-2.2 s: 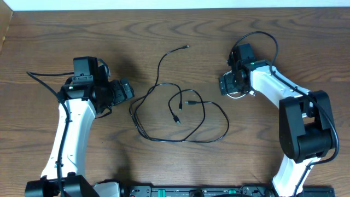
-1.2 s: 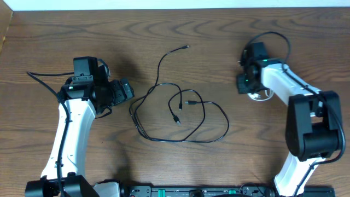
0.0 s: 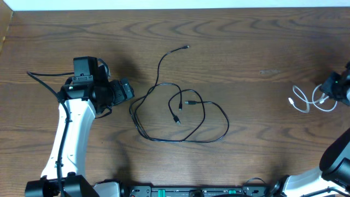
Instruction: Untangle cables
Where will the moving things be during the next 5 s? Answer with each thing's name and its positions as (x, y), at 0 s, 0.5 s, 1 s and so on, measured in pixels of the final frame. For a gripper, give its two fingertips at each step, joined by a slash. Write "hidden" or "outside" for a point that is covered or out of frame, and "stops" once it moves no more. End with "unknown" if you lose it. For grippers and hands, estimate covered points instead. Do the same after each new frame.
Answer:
white cable: (313, 100) (316, 102) (316, 102) (316, 102) (316, 102) (316, 102) (318, 101) (320, 101) stops
robot's right gripper: (335, 91)/(335, 91) (323, 82)/(344, 99) (309, 79)/(332, 93) (296, 77)/(318, 85) (288, 77)/(288, 77) (299, 89)/(299, 89) (325, 92)/(325, 92) (327, 104)/(328, 104) (321, 103)/(323, 105) (307, 97)/(312, 101) (292, 85)/(292, 85)

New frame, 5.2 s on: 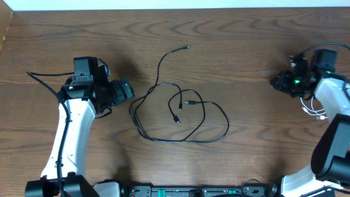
black cable: (177, 103) (177, 103) (177, 103) (177, 103) (175, 102) (172, 101) (171, 100) (169, 99) (169, 98) stops
black cable: (171, 111) (171, 111) (171, 111) (170, 110) (166, 107) (163, 104) (161, 104) (159, 104) (159, 104) (159, 104) (161, 103)
robot's right gripper: (271, 81)/(278, 84) (224, 89)/(244, 90) (191, 110)/(208, 104) (198, 108)/(206, 107) (197, 104)/(197, 104) (183, 88)/(184, 88) (170, 87)/(178, 85) (155, 94)/(176, 83) (135, 132)/(151, 116) (139, 129)/(144, 123) (140, 127)/(143, 124)

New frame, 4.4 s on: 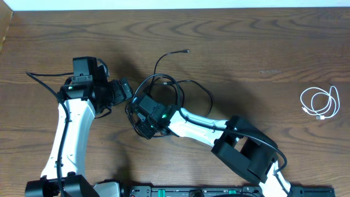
black cable: (169, 97) (169, 96) (170, 95) (171, 94) (174, 91) (177, 89) stops
black cable: (159, 104) (161, 103) (163, 102) (166, 100) (174, 94) (181, 90) (182, 91) (181, 91) (179, 91) stops
robot's right gripper: (138, 129)/(144, 123) (139, 128)/(144, 123) (149, 122)/(149, 122) (156, 115)/(156, 115) (169, 97)/(169, 97) (170, 109)/(170, 109) (173, 111)/(174, 111) (167, 114)/(172, 111) (159, 117)/(167, 112) (155, 117)/(163, 110) (153, 114)/(159, 110)

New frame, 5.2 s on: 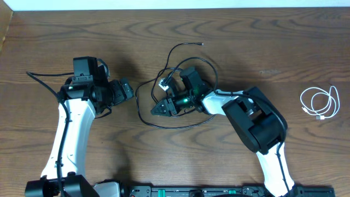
black cable: (177, 89) (177, 89) (177, 89) (180, 92) (182, 95) (184, 95) (185, 93) (185, 92) (184, 91) stops
black cable: (178, 91) (177, 91) (177, 91) (167, 93) (158, 94) (157, 90) (164, 84) (161, 79) (156, 75) (153, 76) (152, 82)
robot's right gripper: (153, 113)/(157, 110) (155, 111)/(156, 111) (155, 111)/(155, 111) (164, 112)/(164, 112) (160, 86)/(160, 86) (166, 72)/(166, 72) (176, 56)/(176, 56) (166, 64)/(166, 64) (160, 53)/(160, 53) (156, 47)/(156, 47) (152, 65)/(152, 65)

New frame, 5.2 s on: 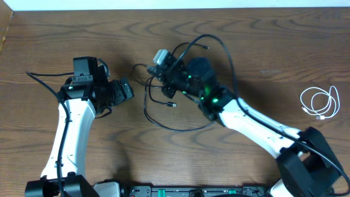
black cable: (152, 84) (138, 86) (142, 78) (145, 68) (146, 86) (147, 94) (147, 94) (145, 94) (143, 95) (138, 98) (135, 102)
robot's left gripper: (109, 101)/(131, 90) (109, 101)/(131, 90) (109, 101)/(131, 90) (109, 101)/(131, 90) (109, 101)/(131, 90) (109, 101)/(132, 90) (109, 101)/(132, 90) (108, 96)/(131, 85) (97, 99)/(116, 91) (94, 96)/(109, 90) (103, 109)/(117, 101)
robot's right gripper: (147, 72)/(147, 72) (136, 71)/(136, 71) (141, 58)/(141, 58) (153, 39)/(153, 39) (158, 43)/(160, 42) (166, 67)/(180, 56) (198, 97)/(221, 85) (210, 94)/(235, 84) (219, 92)/(243, 85) stops

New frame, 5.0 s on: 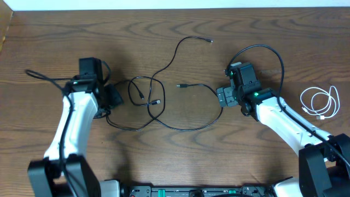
black cable: (135, 102) (135, 102) (135, 102) (137, 100) (139, 98) (132, 88) (118, 82) (122, 93) (124, 100) (125, 101) (126, 103)
robot's left gripper: (103, 109)/(117, 101) (109, 128)/(122, 120) (115, 129)/(122, 120) (119, 125)/(121, 122) (124, 126)/(124, 125) (117, 73)/(118, 73) (99, 73)/(100, 74) (100, 74)/(101, 75) (102, 75)/(103, 76) (104, 76)/(105, 77) (105, 77)/(106, 77)
robot's right gripper: (221, 92)/(245, 86) (220, 92)/(245, 85) (220, 91)/(245, 85) (220, 91)/(245, 85) (220, 91)/(245, 85) (220, 92)/(245, 85) (220, 92)/(245, 85) (198, 99)/(217, 95) (175, 117)/(192, 117) (159, 139)/(175, 140) (161, 142)/(161, 142)

